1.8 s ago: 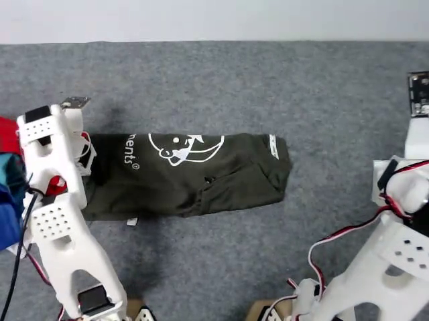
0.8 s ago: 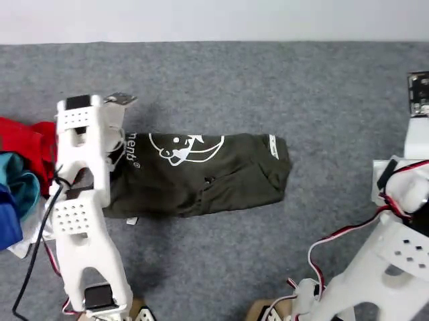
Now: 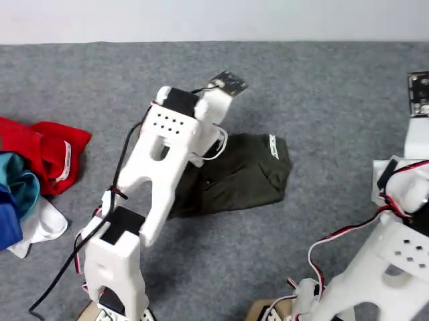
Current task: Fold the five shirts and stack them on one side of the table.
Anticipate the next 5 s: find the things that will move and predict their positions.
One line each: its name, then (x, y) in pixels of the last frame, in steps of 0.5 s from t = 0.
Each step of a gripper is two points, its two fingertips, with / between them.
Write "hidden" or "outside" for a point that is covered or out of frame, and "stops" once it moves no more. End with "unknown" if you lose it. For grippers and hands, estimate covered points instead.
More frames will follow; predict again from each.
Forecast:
dark green printed shirt: (225, 173) (228, 173) (231, 173) stops
left gripper: (200, 151)/(204, 153) (223, 149)/(227, 151) (232, 145)/(236, 147) (227, 141)/(231, 143) (240, 142)/(244, 144) (258, 155)/(265, 160) (231, 130)/(246, 138) (166, 122)/(181, 127) (128, 141)/(143, 145) (112, 143)/(126, 146) (111, 143)/(125, 146)
right gripper: (398, 186)/(405, 186) (395, 189)/(402, 189) (393, 191)/(400, 191) (393, 191)/(400, 191) (393, 191)/(400, 191) (393, 191)/(400, 191) (383, 194)/(390, 194) (314, 176)/(321, 175) (260, 168)/(265, 166) (251, 177)/(257, 174) (280, 181)/(285, 179)

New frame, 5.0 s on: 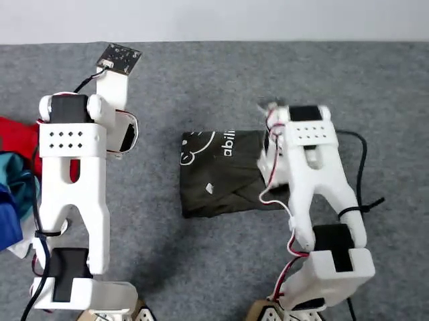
left gripper: (111, 143)/(125, 146) (100, 143)/(114, 146) (81, 147)/(95, 148) (79, 147)/(93, 148) (79, 147)/(93, 148) (76, 148)/(90, 150) (59, 152)/(73, 152) (42, 157)/(56, 156) (42, 157)/(56, 156) (37, 158)/(51, 157) (26, 166)/(40, 164)
right gripper: (280, 181)/(285, 179) (225, 162)/(230, 160) (230, 175)/(235, 173) (266, 172)/(271, 170) (245, 160)/(249, 159) (266, 198)/(271, 196) (231, 192)/(235, 189) (211, 197)/(216, 194) (220, 177)/(224, 175) (226, 177)/(231, 175) (252, 157)/(256, 155)

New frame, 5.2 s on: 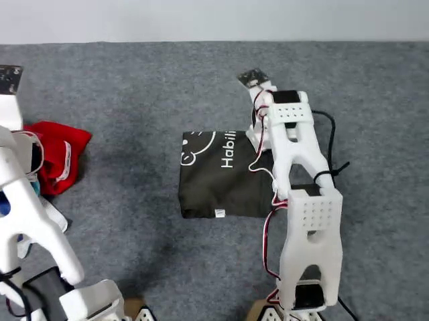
dark green printed shirt: (234, 174) (235, 173) (235, 173) (237, 175) (243, 175) (243, 175) (243, 175) (244, 176) (283, 167) (301, 160) (303, 158)
right gripper: (267, 150)/(271, 148) (274, 151)/(279, 148) (280, 159)/(285, 156) (257, 199)/(263, 197) (275, 195)/(280, 193) (270, 183)/(280, 180) (267, 173)/(280, 170) (269, 175)/(276, 173) (315, 159)/(319, 157) (332, 150)/(336, 148) (330, 148)/(341, 147)

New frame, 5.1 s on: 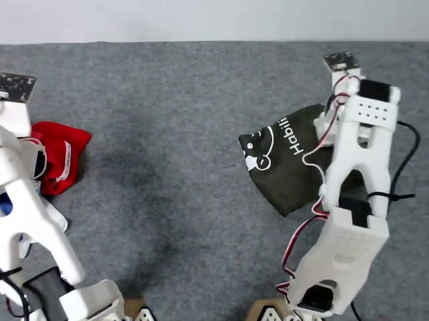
dark green printed shirt: (303, 158) (303, 158) (303, 158) (303, 157) (317, 160) (350, 172) (381, 180) (393, 184) stops
left gripper: (25, 175)/(39, 174) (25, 177)/(40, 177) (28, 181)/(42, 183) (28, 181)/(42, 183) (28, 181)/(42, 183) (28, 181)/(42, 183) (28, 181)/(42, 183) (28, 181)/(42, 183) (28, 181)/(42, 183) (28, 181)/(42, 183) outside
right gripper: (330, 148)/(342, 147) (302, 155)/(324, 158) (292, 148)/(310, 162) (291, 150)/(300, 158) (313, 154)/(318, 157) (356, 166)/(360, 169) (394, 176)/(400, 179) (409, 177)/(420, 181) (382, 190)/(395, 192) (356, 198)/(367, 198) (347, 204)/(355, 203)

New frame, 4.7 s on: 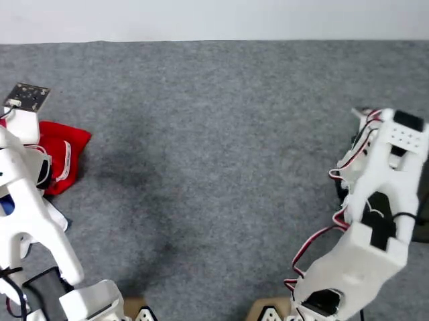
teal shirt: (12, 186) (12, 186) (12, 186) (12, 186) (11, 191) (15, 179) (22, 162) (18, 172) (16, 170) (16, 169) (15, 152)
blue shirt: (5, 215) (5, 216) (4, 217) (2, 217) (7, 186) (14, 150) (13, 149) (7, 181) (4, 187) stops
white shirt: (28, 223) (28, 223) (28, 223) (28, 222) (27, 217) (27, 213) (27, 214) (27, 219) stops
left gripper: (28, 181)/(42, 183) outside outside outside outside outside outside outside outside outside (1, 90)/(7, 92)
right gripper: (352, 198)/(361, 197) (343, 208)/(351, 207) (334, 219)/(341, 217) stops

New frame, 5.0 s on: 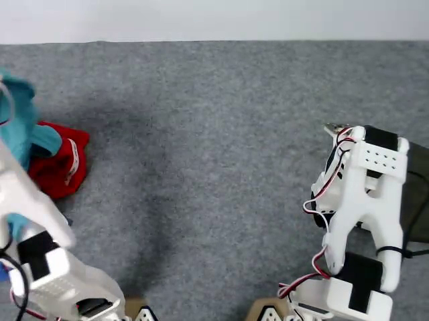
teal shirt: (15, 152) (107, 124) (168, 165) (173, 173) (173, 174) (173, 174) (173, 174) (176, 173) (185, 170) (195, 168) (195, 171)
left gripper: (1, 90)/(7, 92) (127, 27)/(133, 31) (172, 105)/(188, 115) (88, 143)/(105, 150) (3, 166)/(19, 167) outside outside outside outside outside outside
right gripper: (332, 221)/(339, 219) (332, 221)/(339, 219) (332, 221)/(339, 219) (289, 220)/(295, 217) (228, 221)/(235, 215) (154, 229)/(162, 215) (132, 241)/(137, 225) (143, 229)/(146, 223) (180, 223)/(184, 219) (212, 223)/(216, 219) (203, 235)/(207, 231)

